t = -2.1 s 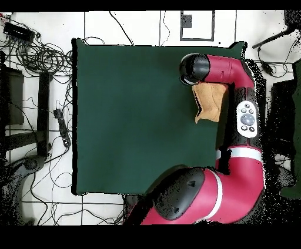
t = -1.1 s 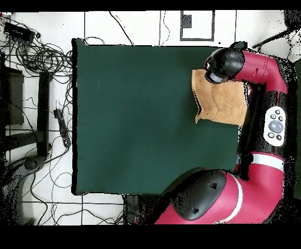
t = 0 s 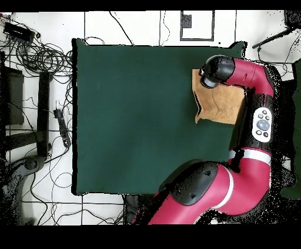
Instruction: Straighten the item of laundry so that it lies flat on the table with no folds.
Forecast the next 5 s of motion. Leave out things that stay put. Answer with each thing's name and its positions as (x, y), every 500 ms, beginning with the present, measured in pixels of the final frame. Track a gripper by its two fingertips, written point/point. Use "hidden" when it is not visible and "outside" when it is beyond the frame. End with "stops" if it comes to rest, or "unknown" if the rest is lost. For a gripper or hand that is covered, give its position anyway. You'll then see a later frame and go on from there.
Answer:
gripper: (206, 74)/(214, 78) (210, 67)/(217, 72) (211, 64)/(218, 69) (209, 65)/(217, 68) (208, 64)/(216, 68) (202, 63)/(210, 66) (189, 63)/(197, 66) (194, 63)/(203, 65) (203, 57)/(213, 60) (207, 64)/(216, 66) (203, 70)/(212, 73)

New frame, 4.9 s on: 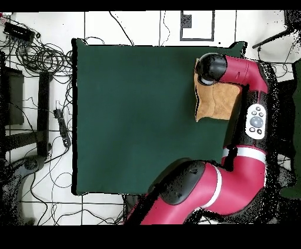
gripper: (204, 68)/(213, 71) (207, 67)/(216, 70) (210, 64)/(219, 68) (211, 64)/(219, 68) (207, 66)/(215, 70) (202, 68)/(210, 71) (202, 67)/(211, 69) (203, 66)/(211, 68) (206, 63)/(213, 67) (204, 62)/(210, 68) (203, 62)/(209, 67)

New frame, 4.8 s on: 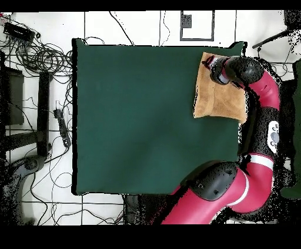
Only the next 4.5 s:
gripper: (204, 62)/(210, 68) (202, 62)/(208, 67) (195, 64)/(201, 69) (180, 67)/(187, 71) (168, 71)/(175, 75) (173, 72)/(181, 75) (188, 65)/(198, 68) (220, 63)/(229, 68) (226, 71)/(236, 75) (224, 75)/(233, 78)

